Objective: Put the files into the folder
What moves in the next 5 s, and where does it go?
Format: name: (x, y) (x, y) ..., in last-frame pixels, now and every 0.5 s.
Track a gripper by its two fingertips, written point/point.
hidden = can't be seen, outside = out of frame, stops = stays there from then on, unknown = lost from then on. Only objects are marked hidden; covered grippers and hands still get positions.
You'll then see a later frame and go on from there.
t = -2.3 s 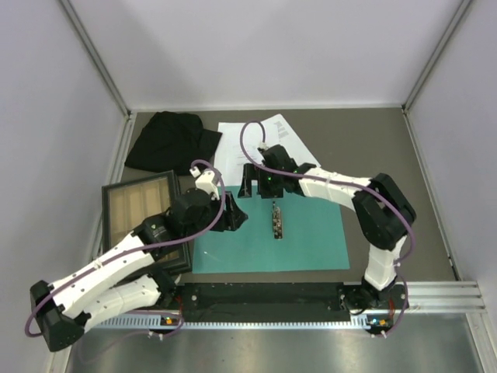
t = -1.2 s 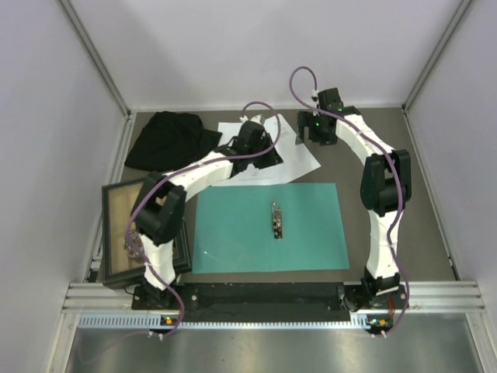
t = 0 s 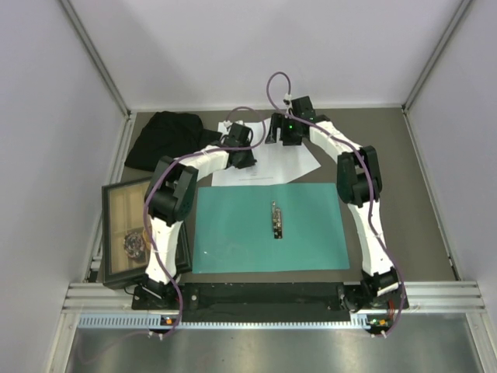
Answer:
white sheet with printed form: (248, 152) (248, 152) (248, 151) (249, 148) (261, 135) (289, 165) (290, 215) (284, 242) (302, 249) (297, 241) (284, 222)
robot's left gripper: (251, 165)/(252, 164) (251, 165)/(253, 164) (251, 165)/(252, 164) (251, 165)/(255, 164) (243, 137)/(257, 135) (227, 141)/(245, 151) (273, 177)/(271, 203) (285, 197)/(281, 220) (283, 204)/(281, 218) (280, 213)/(280, 215) (269, 207)/(269, 207)
robot's right gripper: (265, 144)/(281, 145) (259, 145)/(274, 147) (257, 151)/(272, 157) (265, 156)/(266, 156) (271, 131)/(271, 131) (291, 163)/(291, 163) (285, 211)/(285, 211) (286, 232)/(286, 232) (288, 237)/(288, 237) (288, 234)/(289, 232) (315, 196)/(340, 197)

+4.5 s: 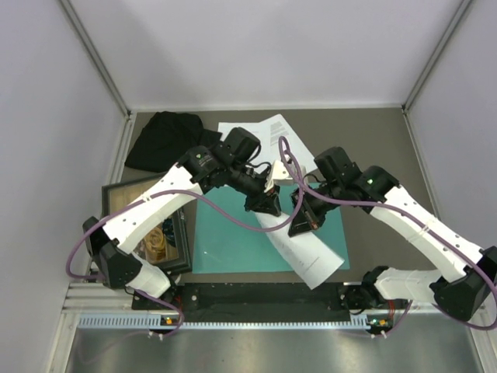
white sheet with printed form: (297, 242) (285, 223) (300, 193) (322, 200) (310, 209) (305, 216) (313, 218) stops
robot's left gripper: (280, 213)/(280, 215) (269, 208)/(269, 208) (297, 170)/(297, 170) (324, 183)/(324, 183) (279, 198)/(279, 198) (287, 207)/(287, 207) (286, 210)/(286, 210) (286, 219)/(286, 219) (285, 225)/(291, 221) (280, 229)/(293, 227) (257, 211)/(276, 209)
robot's right gripper: (289, 234)/(289, 234) (312, 198)/(336, 198) (342, 187)/(371, 194) (348, 198)/(377, 207) (332, 208)/(358, 217) (326, 219)/(350, 229) (334, 214)/(358, 225) (326, 197)/(349, 206) (320, 190)/(342, 197) (316, 188)/(337, 195) (317, 190)/(338, 197)

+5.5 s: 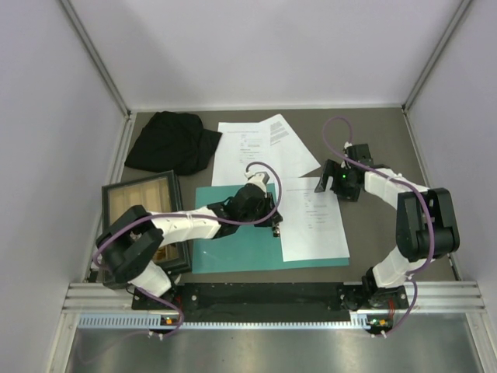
robot's left gripper: (277, 219)/(281, 219) (270, 215)/(284, 216) (265, 233)/(285, 229) (274, 225)/(288, 216) (276, 212)/(290, 203) (273, 203)/(286, 194) (274, 201)/(288, 192) (265, 181)/(283, 178) (240, 207)/(259, 204) (240, 228)/(257, 224) (241, 230)/(257, 224)
robot's right gripper: (317, 191)/(338, 198) (317, 191)/(338, 198) (317, 191)/(338, 198) (317, 191)/(338, 198) (321, 194)/(344, 202) (323, 195)/(346, 203) (322, 198)/(345, 205) (316, 201)/(340, 206) (313, 202)/(336, 207) (299, 167)/(321, 171) (285, 171)/(306, 175)

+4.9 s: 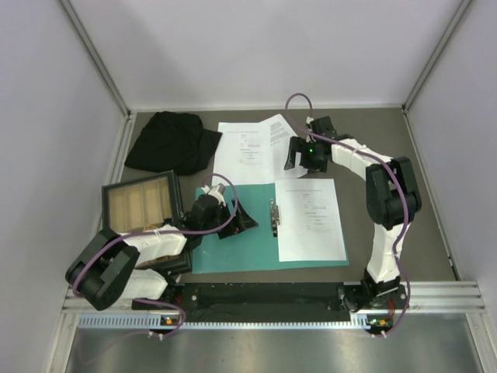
robot's left gripper: (241, 230)/(257, 224) (242, 230)/(257, 223) (242, 230)/(257, 223) (251, 234)/(266, 231) (253, 238)/(268, 234) (250, 236)/(265, 231) (248, 237)/(264, 232) (252, 228)/(268, 224) (258, 189)/(275, 184) (282, 162)/(289, 158) (280, 159)/(286, 155)
robot's right gripper: (285, 169)/(307, 173) (279, 176)/(300, 180) (285, 178)/(308, 181) (317, 225)/(343, 229) (286, 277)/(313, 270) (272, 275)/(299, 268) (269, 267)/(296, 260) (302, 206)/(329, 211) (309, 160)/(332, 166) (298, 142)/(315, 144) (290, 149)/(306, 151)

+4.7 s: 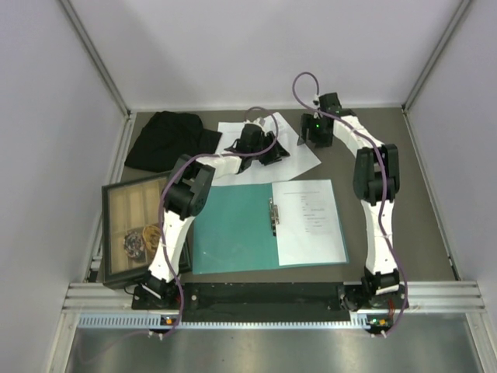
white sheet with text paragraphs: (276, 150) (274, 150) (273, 149) (273, 148) (275, 148) (275, 148) (314, 120) (320, 148) (310, 199) (311, 218) (309, 214)
robot's left gripper: (281, 158)/(288, 155) (280, 159)/(286, 155) (280, 159)/(286, 155) (279, 160)/(285, 156) (279, 160)/(285, 156) (280, 161)/(287, 157) (272, 148)/(285, 143) (250, 196)/(263, 190) (245, 207)/(257, 201) (246, 209)/(259, 203) (247, 215)/(258, 207)
robot's right gripper: (298, 146)/(314, 148) (285, 150)/(301, 153) (280, 147)/(293, 154) (277, 140)/(289, 146) (285, 143)/(291, 145) (289, 145)/(289, 145) (320, 111)/(320, 111) (314, 159)/(314, 159) (318, 190)/(318, 190) (328, 210)/(328, 210) (325, 206)/(325, 206)

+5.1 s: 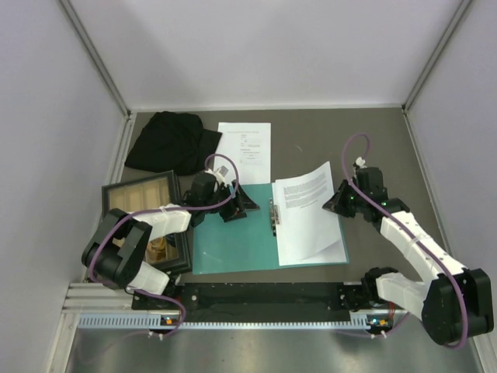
robot's right gripper: (325, 206)/(325, 206) (323, 209)/(323, 209) (321, 210)/(321, 210) (321, 211)/(321, 211) (319, 213)/(320, 214) (319, 213)/(341, 220) (277, 197)/(296, 194) (262, 201)/(275, 198) (258, 202)/(269, 199) (256, 203)/(264, 201) (256, 210)/(264, 208)

